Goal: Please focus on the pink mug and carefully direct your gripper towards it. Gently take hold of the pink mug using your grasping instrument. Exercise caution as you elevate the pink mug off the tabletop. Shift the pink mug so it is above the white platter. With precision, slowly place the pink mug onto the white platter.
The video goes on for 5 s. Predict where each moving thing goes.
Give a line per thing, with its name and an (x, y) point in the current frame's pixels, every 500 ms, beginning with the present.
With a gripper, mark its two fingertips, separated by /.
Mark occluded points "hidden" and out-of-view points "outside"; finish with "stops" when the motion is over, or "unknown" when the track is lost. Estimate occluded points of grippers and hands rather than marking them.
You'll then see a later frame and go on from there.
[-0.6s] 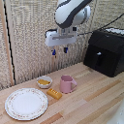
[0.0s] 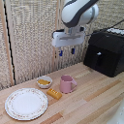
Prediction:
pink mug: (67, 84) (67, 84) (67, 84) (67, 84) (67, 84) (67, 84) (67, 84) (67, 77) (67, 65) (57, 62) (45, 68)
gripper: (74, 53)/(64, 55) (82, 57)/(72, 59) (82, 65)/(71, 66) (81, 72)/(71, 74) (79, 80)/(68, 82) (78, 83)/(68, 85) (74, 82)/(70, 83) (73, 75)/(73, 75) (74, 62)/(74, 62) (64, 58)/(63, 58) (51, 62)/(50, 62)

